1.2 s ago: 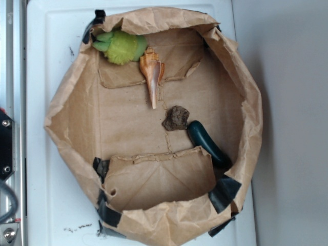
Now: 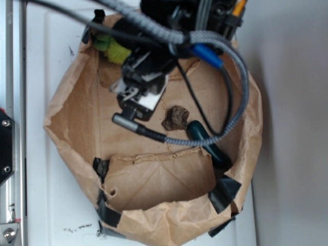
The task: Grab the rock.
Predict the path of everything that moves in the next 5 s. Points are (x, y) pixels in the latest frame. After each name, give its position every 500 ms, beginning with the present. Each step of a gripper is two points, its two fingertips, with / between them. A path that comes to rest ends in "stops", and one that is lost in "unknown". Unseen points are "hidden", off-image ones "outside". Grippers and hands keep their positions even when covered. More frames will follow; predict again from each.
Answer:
brown rock: (176, 118) hidden hidden hidden hidden (185, 117) hidden hidden hidden hidden hidden
black robot gripper: (148, 57)/(180, 70) (146, 110)/(180, 124) (153, 126)/(184, 140) (160, 116)/(192, 130) (165, 101)/(197, 115) (168, 99)/(199, 114) (178, 110)/(206, 127) (180, 117)/(206, 134) (179, 117)/(204, 133) (177, 110)/(203, 127) (175, 105)/(203, 122)

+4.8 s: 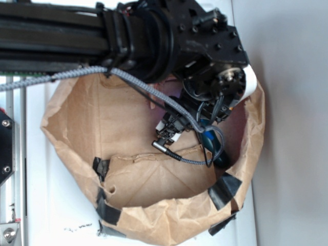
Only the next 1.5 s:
black robot gripper: (175, 105)/(203, 121) (176, 107)/(202, 123) (179, 112)/(198, 124) (178, 110)/(197, 122)

